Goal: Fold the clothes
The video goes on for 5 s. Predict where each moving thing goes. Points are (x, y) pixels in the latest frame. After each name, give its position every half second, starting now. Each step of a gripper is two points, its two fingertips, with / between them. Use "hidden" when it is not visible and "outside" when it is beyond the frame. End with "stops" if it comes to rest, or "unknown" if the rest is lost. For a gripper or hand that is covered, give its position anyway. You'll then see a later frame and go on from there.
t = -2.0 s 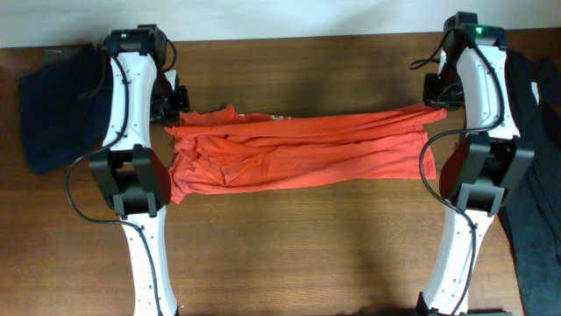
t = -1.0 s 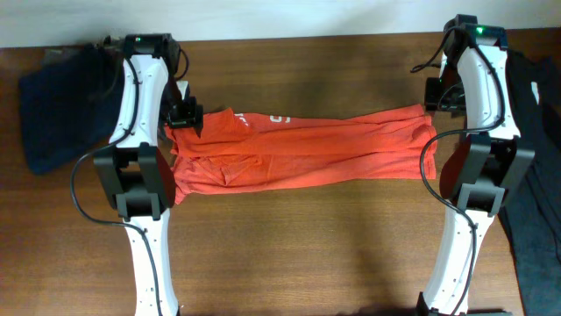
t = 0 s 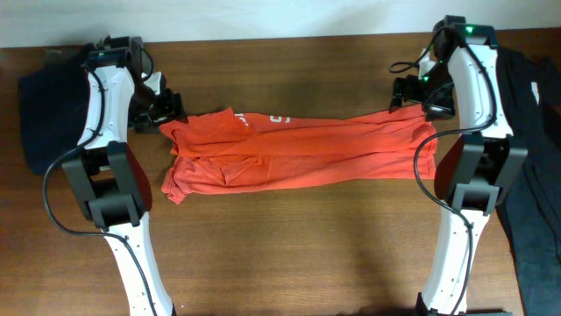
robot's left gripper: (161, 129)/(187, 119) (166, 127)/(187, 119) (161, 134)/(181, 123) (173, 131)/(174, 130) (168, 120)/(168, 120) (179, 112)/(179, 112) (200, 117)/(200, 117) (207, 119)/(207, 119) (239, 118)/(245, 119) (237, 117)/(248, 120) (213, 110)/(222, 111)
robot's right gripper: (390, 111)/(424, 119) (386, 111)/(420, 118) (385, 111)/(420, 118) (385, 111)/(420, 118) (385, 110)/(420, 117) (384, 117)/(417, 124) (377, 116)/(409, 125) (374, 115)/(406, 125) (372, 115)/(403, 126) (368, 114)/(397, 126) (333, 114)/(359, 126)

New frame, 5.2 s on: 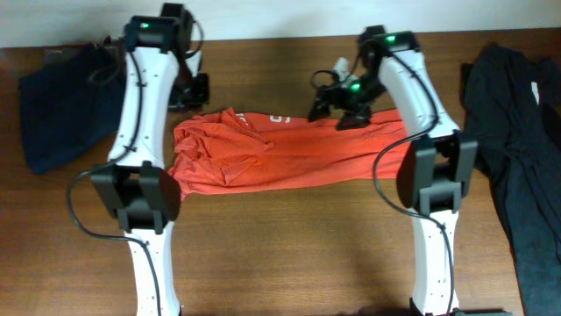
robot's left gripper: (189, 113)/(198, 113) (173, 136)/(184, 134) (159, 136)/(181, 130) (115, 149)/(151, 129) stops
robot's right gripper: (307, 120)/(333, 128) (267, 130)/(289, 128) (251, 128)/(269, 120) (239, 145)/(256, 134) (239, 141)/(254, 131) (244, 140)/(250, 136) (245, 144)/(245, 143) (228, 155)/(228, 155) (200, 184)/(200, 183) (189, 188)/(218, 176) (237, 145)/(271, 134)

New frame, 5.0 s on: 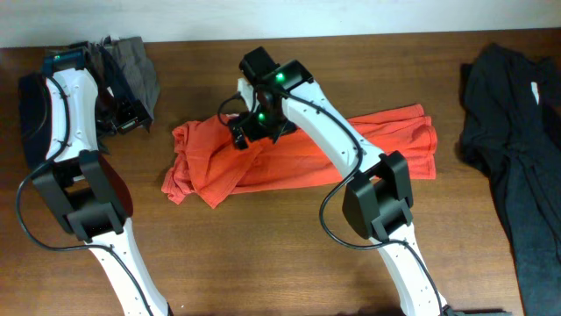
robot's left gripper: (112, 151)/(148, 130) (112, 151)/(148, 130) (112, 151)/(148, 130) (112, 151)/(148, 130) (112, 151)/(148, 130) (112, 151)/(148, 130) (112, 151)/(148, 130) (111, 151)/(147, 130) (111, 150)/(147, 129) (103, 155)/(140, 133) (124, 143)/(159, 122)
robot's right gripper: (237, 145)/(271, 134) (241, 139)/(269, 127) (239, 150)/(261, 140) (239, 155)/(259, 146) (246, 152)/(252, 149) (261, 158)/(263, 157) (270, 166)/(270, 166) (267, 177)/(277, 175) (252, 169)/(279, 161) (216, 194)/(243, 170) (308, 90)/(355, 84)

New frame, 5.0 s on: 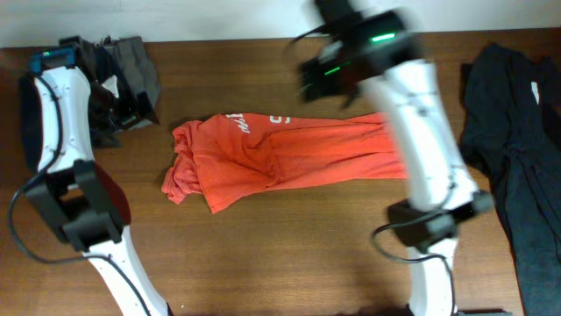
robot's left gripper: (124, 143)/(159, 122) (171, 148)/(219, 141) (189, 205)/(232, 196) (202, 217)/(239, 207) (205, 213)/(241, 205) (206, 204)/(235, 199) (216, 211)/(221, 210) (217, 191)/(217, 191) (220, 153)/(220, 153) (214, 140)/(224, 138) (193, 130)/(231, 124)
robot's right gripper: (308, 90)/(355, 84) (424, 88)/(467, 100) (425, 90)/(465, 104) (424, 90)/(464, 104) (424, 90)/(464, 104) (424, 91)/(464, 104) (424, 91)/(463, 105) (421, 96)/(460, 110) (421, 96)/(460, 110) (419, 96)/(459, 109) (408, 96)/(447, 107)

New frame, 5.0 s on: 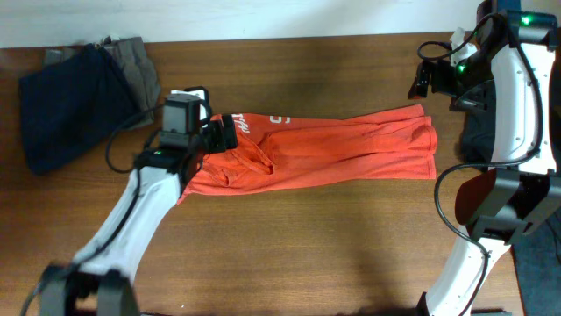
robot's left gripper: (193, 130)/(231, 124) (242, 181)/(246, 180) (254, 179)/(254, 179) (251, 177)/(251, 177) (254, 170)/(254, 170) (258, 155)/(258, 155) (258, 136)/(258, 136) (257, 107)/(259, 106) (259, 151)/(259, 151) (279, 157)/(279, 157) (286, 155)/(286, 155)

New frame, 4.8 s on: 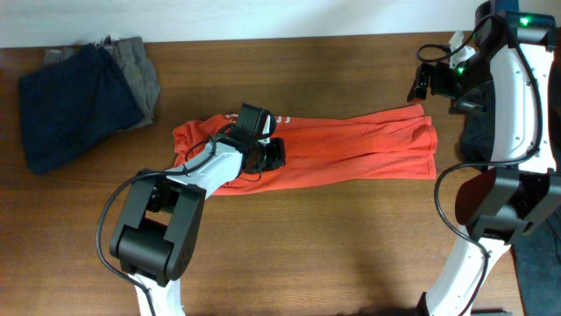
robot's left gripper: (281, 157)/(281, 157) (283, 127)/(283, 127) (253, 140)/(253, 140) (249, 139)/(249, 139) (240, 137)/(240, 137) (230, 155)/(230, 155) (232, 146)/(232, 146) (193, 123)/(222, 118) (173, 133)/(207, 124) (167, 139)/(203, 129) (167, 140)/(203, 130)
robot's right gripper: (407, 99)/(447, 110) (407, 99)/(447, 110) (407, 100)/(447, 111) (407, 100)/(447, 111) (407, 100)/(447, 111) (407, 100)/(447, 111) (407, 100)/(447, 111) (447, 105)/(492, 116) (428, 131)/(464, 140) (417, 134)/(450, 141) (409, 137)/(439, 143)

